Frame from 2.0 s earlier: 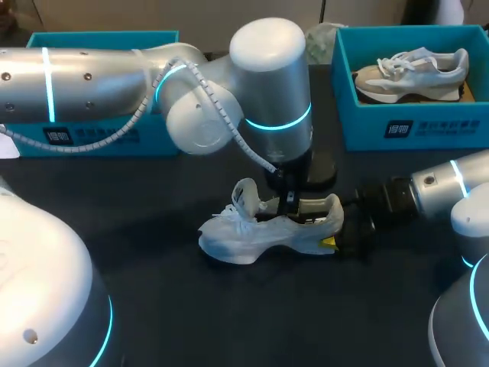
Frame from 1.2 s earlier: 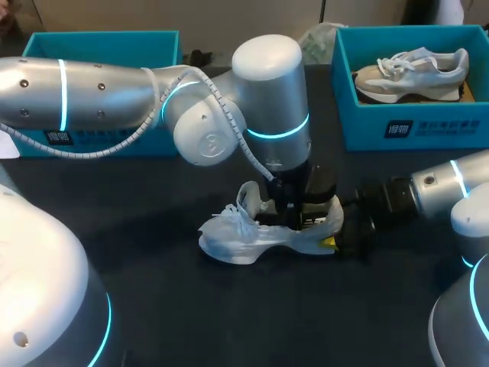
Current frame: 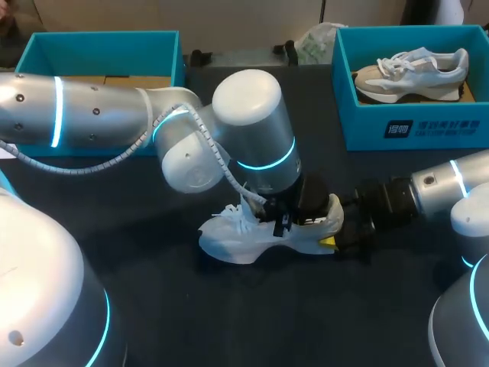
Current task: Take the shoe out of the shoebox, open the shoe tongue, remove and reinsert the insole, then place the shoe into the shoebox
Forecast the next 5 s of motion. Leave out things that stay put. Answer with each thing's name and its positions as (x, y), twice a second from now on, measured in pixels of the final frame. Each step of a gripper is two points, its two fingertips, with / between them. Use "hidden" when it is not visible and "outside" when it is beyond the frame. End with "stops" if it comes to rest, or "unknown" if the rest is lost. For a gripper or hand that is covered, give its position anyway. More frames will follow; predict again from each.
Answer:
robot's left gripper: (295, 228)/(294, 229) (293, 217)/(293, 218) (295, 224)/(295, 224) (298, 230)/(297, 232) (299, 228)/(296, 239) (299, 227)/(295, 242) (300, 219)/(295, 241) (295, 230)/(294, 232) (293, 227)/(293, 229) (289, 220)/(289, 221) (283, 210)/(283, 210)

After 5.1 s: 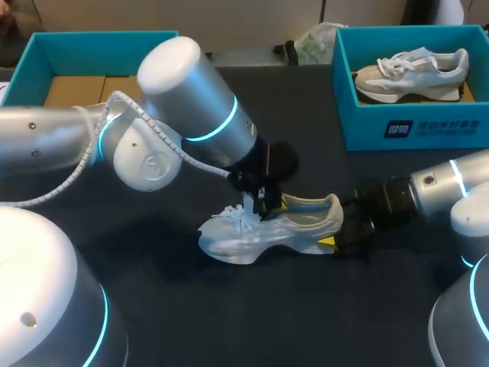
blue and black insole: (276, 219) (278, 211) (289, 209) (292, 211) (295, 212) (298, 211) (302, 201) (313, 178) (336, 146) (347, 108) (355, 67)
robot's left gripper: (283, 208)/(283, 209) (283, 199)/(283, 200) (299, 200)/(299, 201) (308, 191)/(307, 213) (316, 197)/(314, 216) (322, 206)/(322, 215) (323, 195)/(323, 197) (336, 162)/(336, 164) (365, 126)/(365, 128) (379, 72)/(379, 75) (372, 34)/(372, 36)

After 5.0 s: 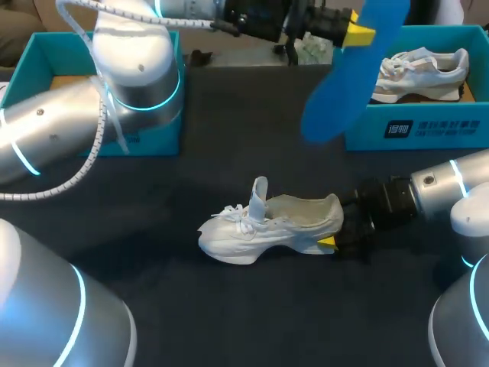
blue and black insole: (355, 67) (348, 63) (348, 67) (345, 61) (335, 82) (327, 102) (326, 117) (325, 121) stops
robot's left gripper: (372, 34)/(372, 36) (359, 24)/(358, 26) (356, 28)/(356, 30) outside (341, 9)/(340, 8) (336, 43)/(335, 42) (332, 60)/(332, 59) stops
robot's right gripper: (319, 243)/(315, 216) (319, 243)/(315, 216) (319, 243)/(315, 216) (319, 243)/(315, 216) (319, 243)/(315, 216) (319, 243)/(315, 216) (319, 243)/(315, 216) (319, 243)/(315, 216) (319, 247)/(315, 214) (328, 245)/(325, 213) (334, 246)/(331, 214)

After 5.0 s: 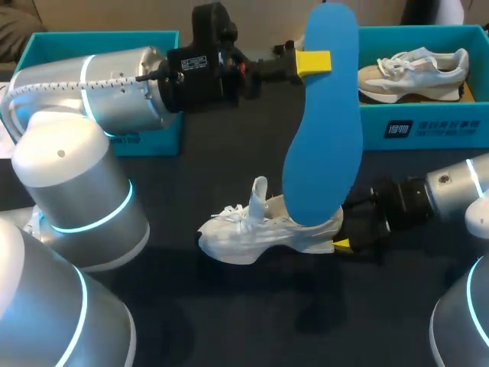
robot's right gripper: (334, 246)/(331, 214) (346, 240)/(342, 207) (351, 232)/(348, 197) (342, 230)/(339, 194) (330, 227)/(328, 191) (327, 229)/(322, 194) (328, 227)/(322, 192) (327, 225)/(321, 190) (325, 222)/(322, 188) (308, 214)/(304, 180) (293, 221)/(289, 192)

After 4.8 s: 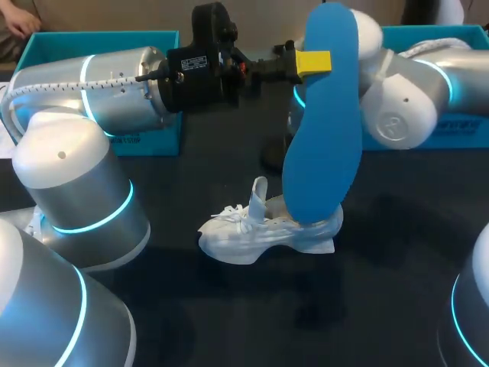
white sneaker: (270, 229) (270, 229) (272, 228) (267, 206) (261, 204) (256, 201) (261, 200) (271, 206) (270, 217) (268, 220) (268, 220)
robot's right gripper: (296, 218)/(292, 185) (292, 219)/(290, 205) (295, 216)/(295, 215) (293, 206)/(294, 205) (289, 202)/(290, 202) (278, 213)/(280, 213) (282, 215)/(283, 215) (292, 222)/(294, 222) (289, 232)/(290, 232) (283, 237)/(287, 237) (269, 220)/(298, 228)

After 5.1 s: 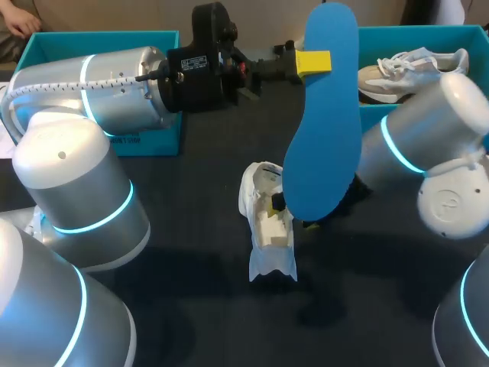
blue and black insole: (325, 119) (325, 119) (325, 119) (325, 119) (322, 118) (309, 113) (296, 108) (286, 107) (287, 112) (288, 122) (283, 138)
robot's left gripper: (331, 62)/(331, 62) (331, 62)/(331, 62) (331, 62)/(331, 62) (331, 62)/(331, 62) (331, 62)/(331, 62) (332, 65)/(331, 65) (307, 73)/(307, 74) (287, 93)/(286, 95) (290, 95)/(289, 98) (288, 127)/(288, 129) (284, 155)/(284, 156)
robot's right gripper: (270, 216)/(301, 226) (283, 213)/(310, 226) (281, 192)/(304, 207) (308, 168)/(316, 189) (343, 148)/(344, 176) (353, 142)/(353, 172) (353, 142)/(353, 172) (353, 142)/(353, 172) (353, 142)/(353, 172) (353, 142)/(354, 172) (353, 131)/(355, 164)

